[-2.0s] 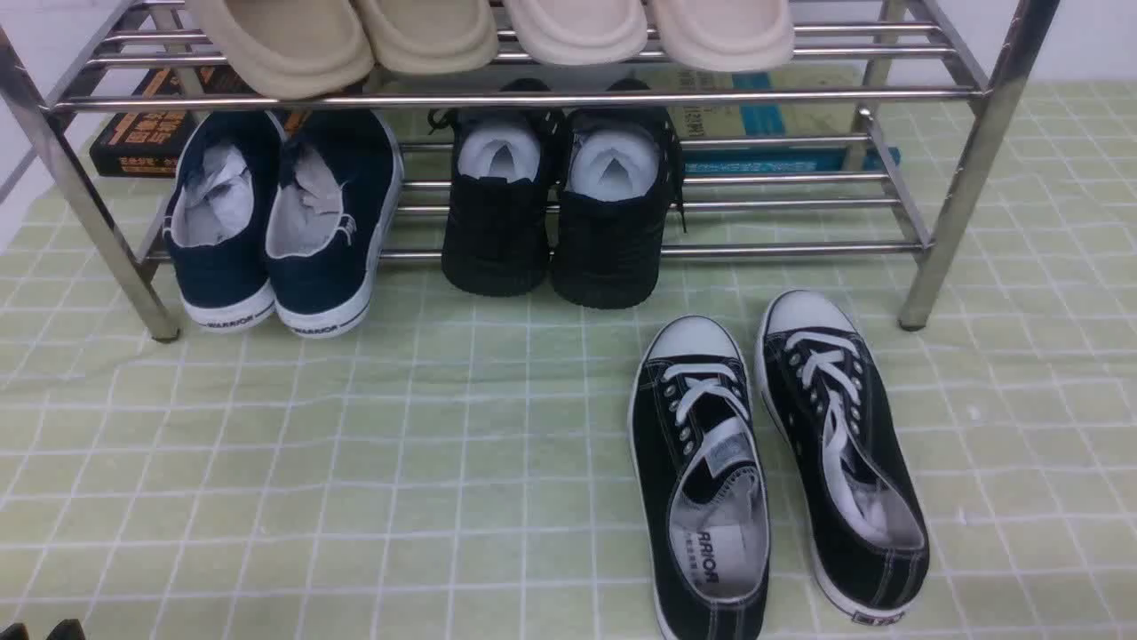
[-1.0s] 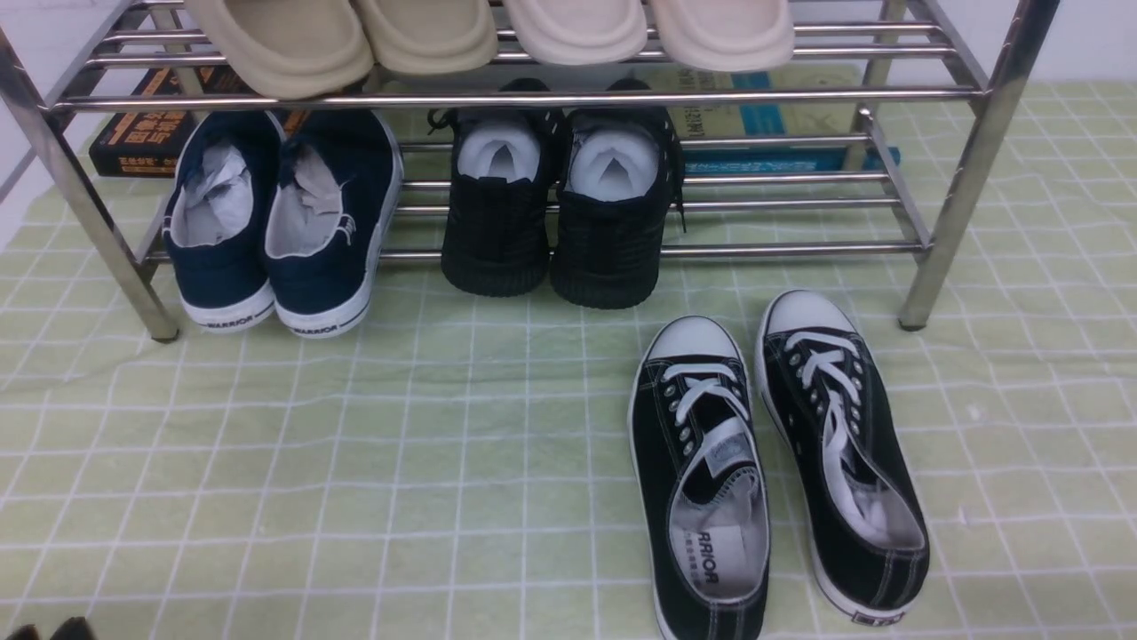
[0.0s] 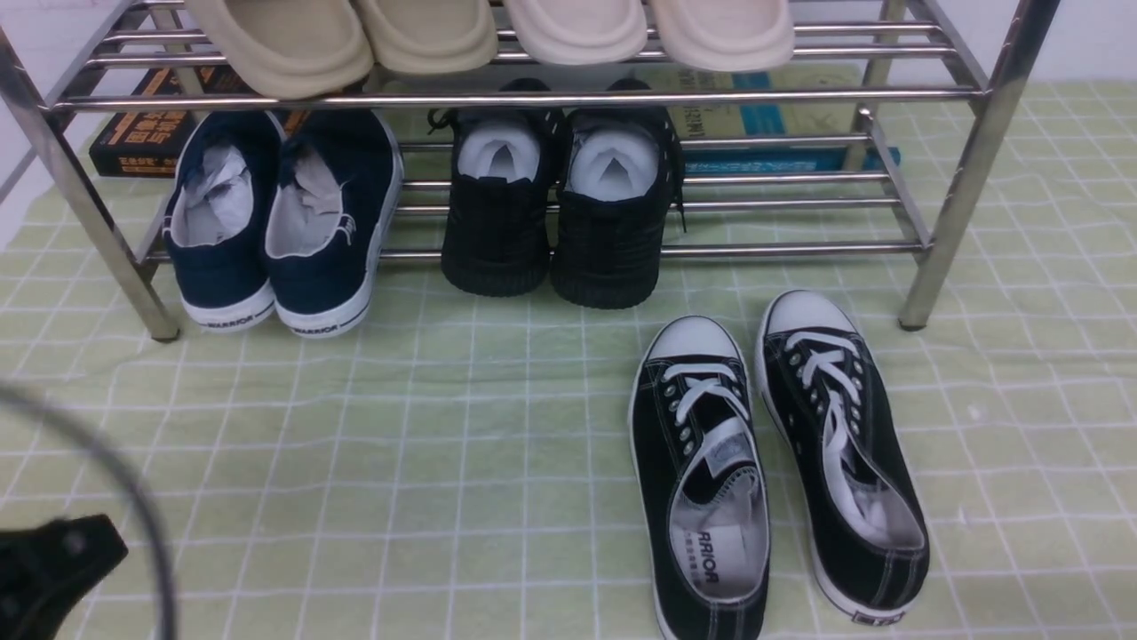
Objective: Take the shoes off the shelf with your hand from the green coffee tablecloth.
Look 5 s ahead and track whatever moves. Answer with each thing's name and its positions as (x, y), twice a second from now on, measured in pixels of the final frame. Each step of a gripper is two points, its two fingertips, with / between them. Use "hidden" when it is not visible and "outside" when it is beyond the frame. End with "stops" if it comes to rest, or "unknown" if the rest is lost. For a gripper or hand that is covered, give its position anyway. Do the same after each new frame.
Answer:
navy slip-on shoe: (224, 219) (224, 219) (224, 219) (223, 220) (221, 225) (117, 253) (113, 402) (165, 484) (205, 500) (220, 496) (235, 493)
robot's left gripper: (87, 543)/(89, 542) (116, 322)/(151, 304) (150, 231)/(225, 207) (148, 234)/(215, 227) (188, 243)/(195, 241) (35, 213)/(43, 211) (29, 446)/(38, 443) (76, 494)/(84, 490) (130, 516)/(137, 512) (168, 515)/(176, 510) (138, 484)/(196, 451)

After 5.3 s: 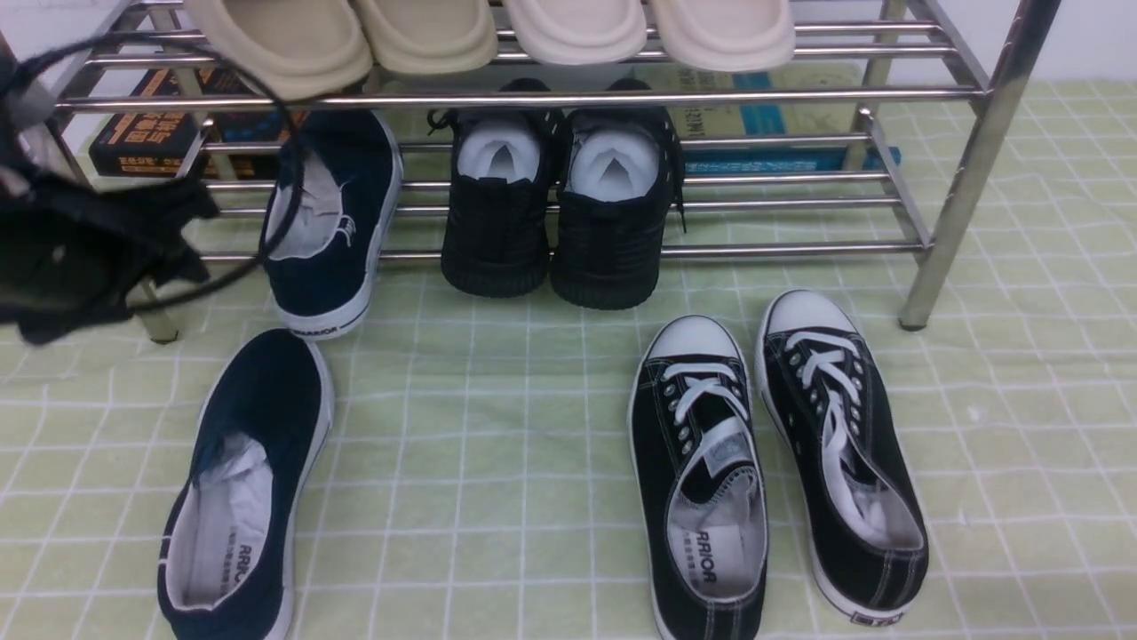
navy slip-on shoe: (330, 220) (330, 220) (330, 229) (360, 282) (394, 367) (397, 435) (402, 449) (409, 469) stops
robot's left gripper: (133, 300)/(203, 264) (237, 231)/(294, 202) (284, 266)/(295, 260) (294, 315)/(298, 314) (324, 387)/(328, 387) (346, 461)/(350, 460) (349, 474)/(359, 472) (303, 448)/(359, 444) (177, 499)/(177, 499) (197, 513)/(197, 513) (214, 612)/(216, 613)

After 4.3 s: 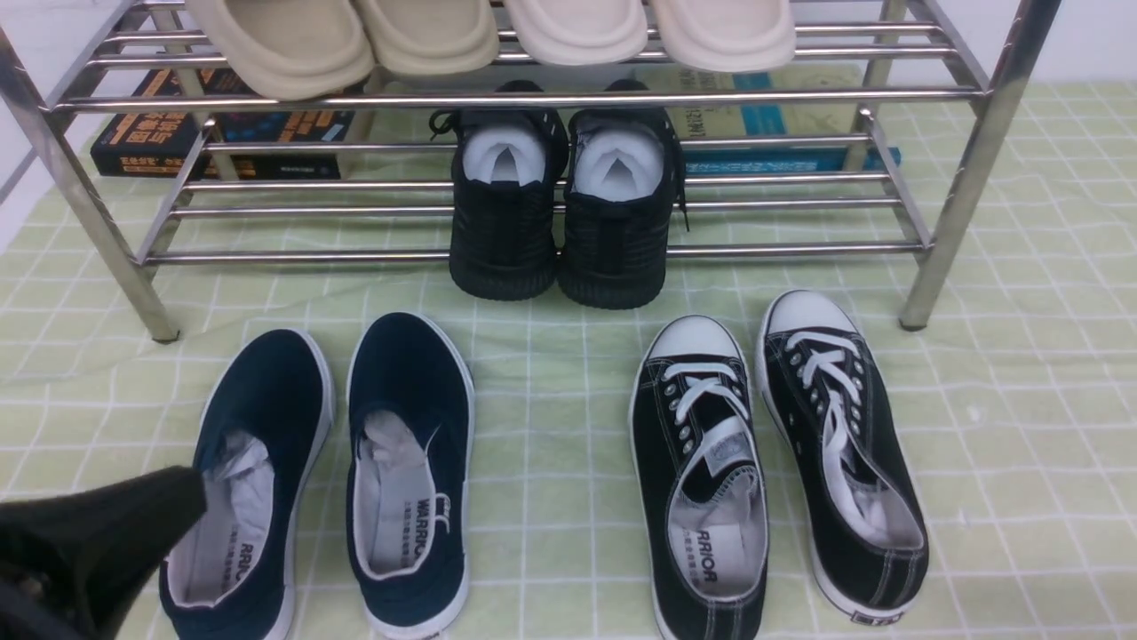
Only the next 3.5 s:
robot's left gripper: (186, 491)/(187, 491) (215, 579)/(217, 580) (179, 607)/(182, 607) outside outside stops

